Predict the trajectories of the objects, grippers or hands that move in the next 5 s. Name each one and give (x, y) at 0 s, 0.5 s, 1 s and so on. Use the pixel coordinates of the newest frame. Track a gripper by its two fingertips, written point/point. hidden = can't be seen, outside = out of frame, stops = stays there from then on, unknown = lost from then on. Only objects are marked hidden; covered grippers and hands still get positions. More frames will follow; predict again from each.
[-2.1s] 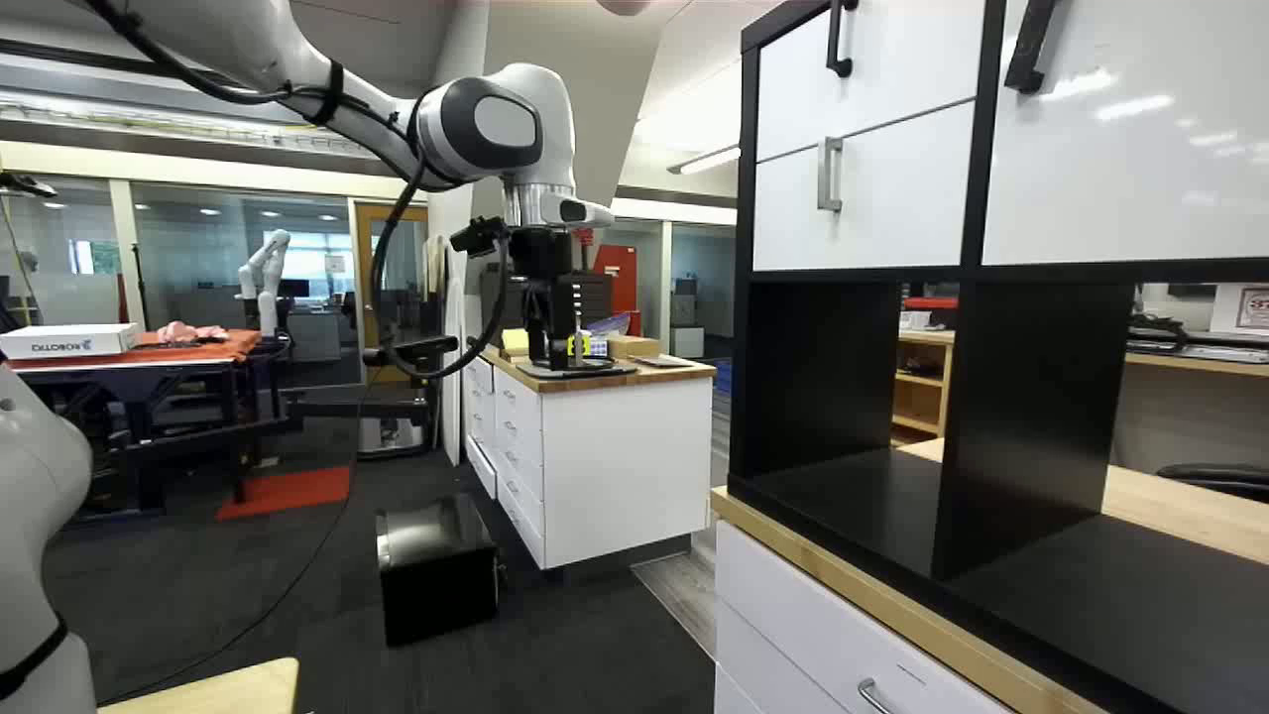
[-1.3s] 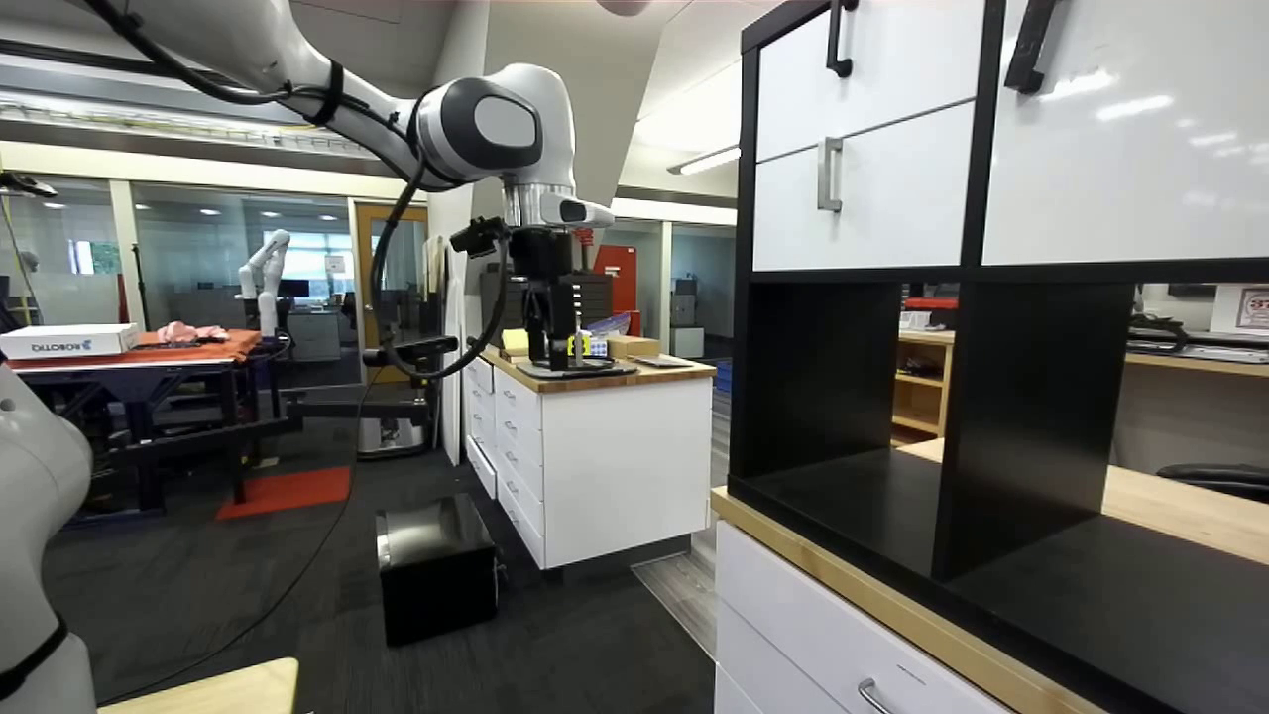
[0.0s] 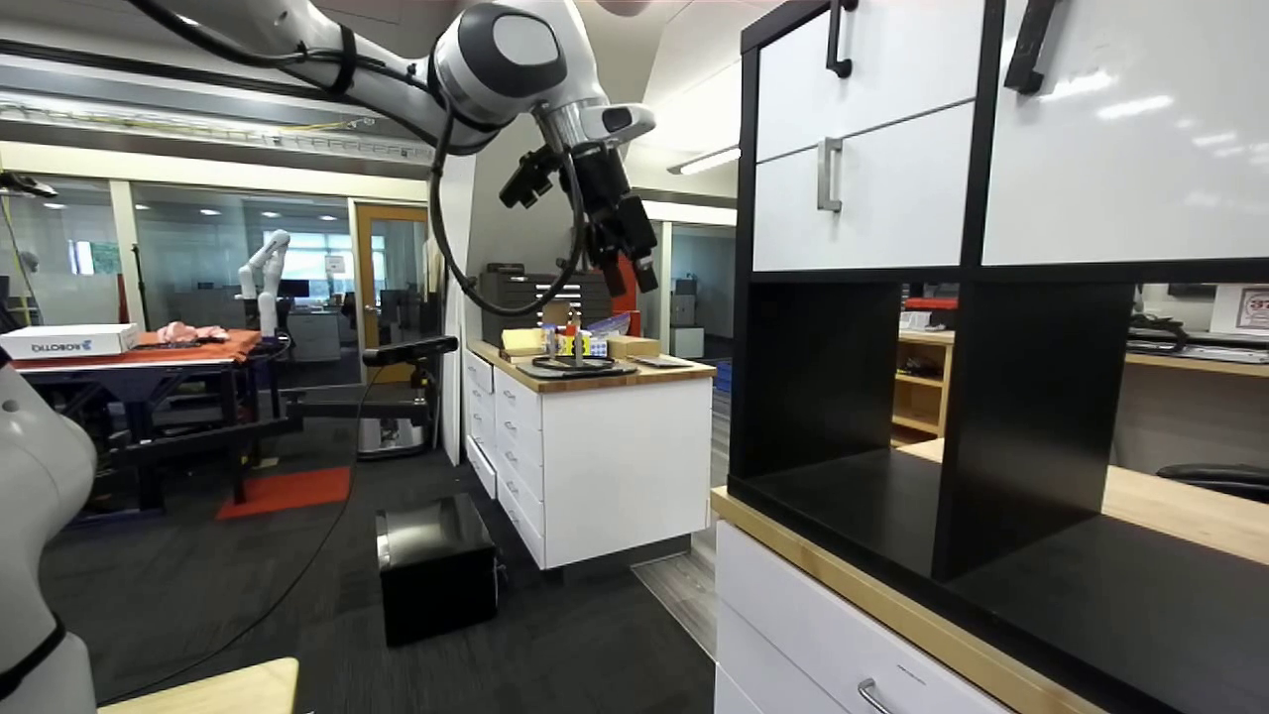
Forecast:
gripper: (649, 291)/(620, 296) (694, 259)/(661, 264) (718, 237)/(681, 245) (720, 235)/(682, 243) (722, 238)/(685, 246) (743, 209)/(703, 220) (760, 153)/(719, 172) (787, 137)/(744, 158) (796, 137)/(752, 158) (807, 140)/(762, 161) (820, 155)/(775, 174)

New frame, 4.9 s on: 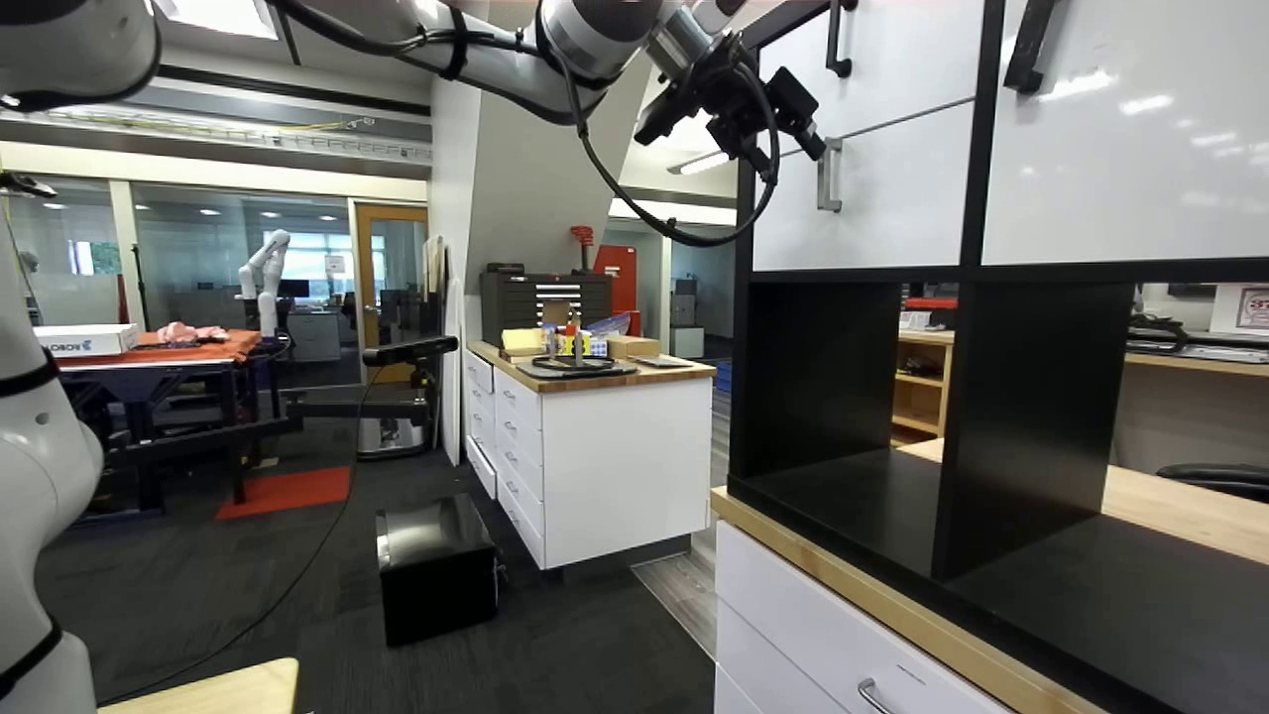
white drawer with silver handle: (865, 194) (865, 194) (865, 194) (865, 194) (865, 194) (865, 194) (863, 194) (853, 192) (837, 189) (820, 184) (805, 176)
gripper: (819, 154)/(773, 173) (824, 146)/(778, 165) (833, 152)/(786, 170) (850, 173)/(802, 189) (853, 182)/(822, 192) (829, 175)/(821, 177) (827, 174)/(819, 176) (812, 170)/(804, 173) (785, 165)/(778, 167) (759, 160)/(752, 162) (733, 150)/(726, 153)

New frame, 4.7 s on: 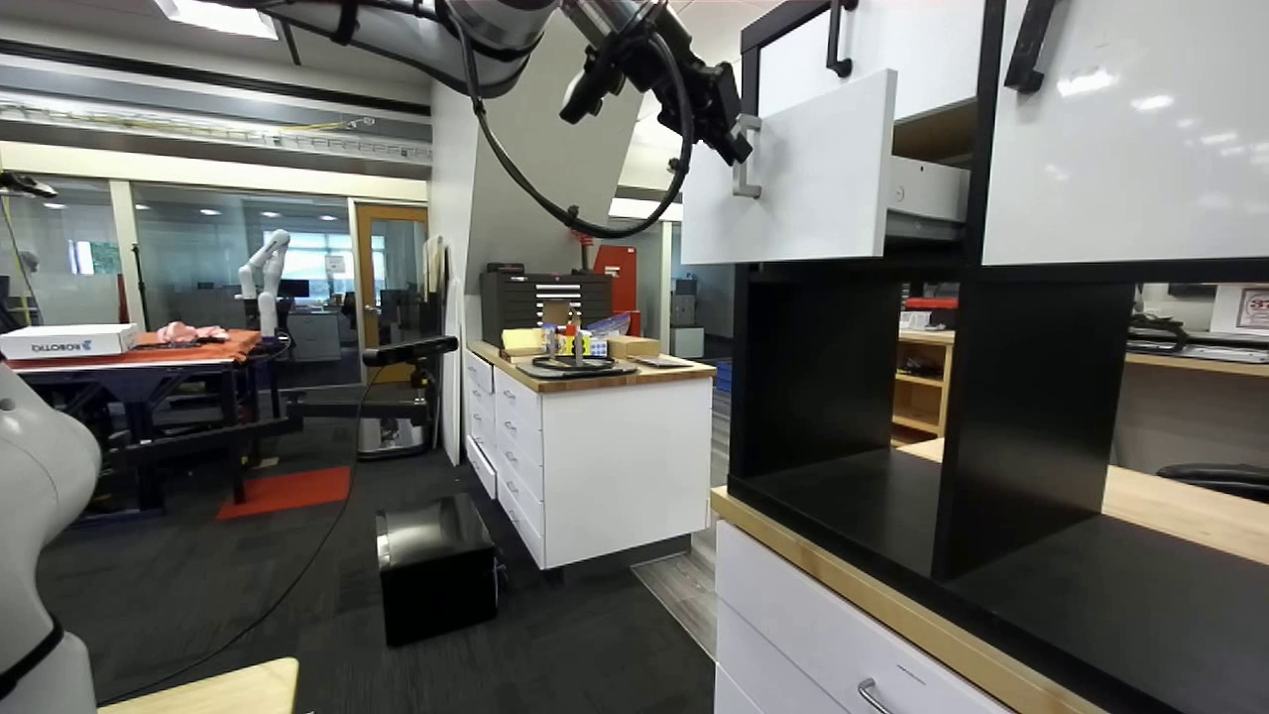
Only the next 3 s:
white drawer with silver handle: (813, 180) (798, 171) (786, 169) (781, 172) stops
gripper: (747, 156)/(740, 158) (718, 144)/(712, 147) (694, 142)/(688, 144) (680, 148)/(675, 151) (683, 130)/(671, 136) (681, 81)/(654, 100) (653, 102)/(625, 121)

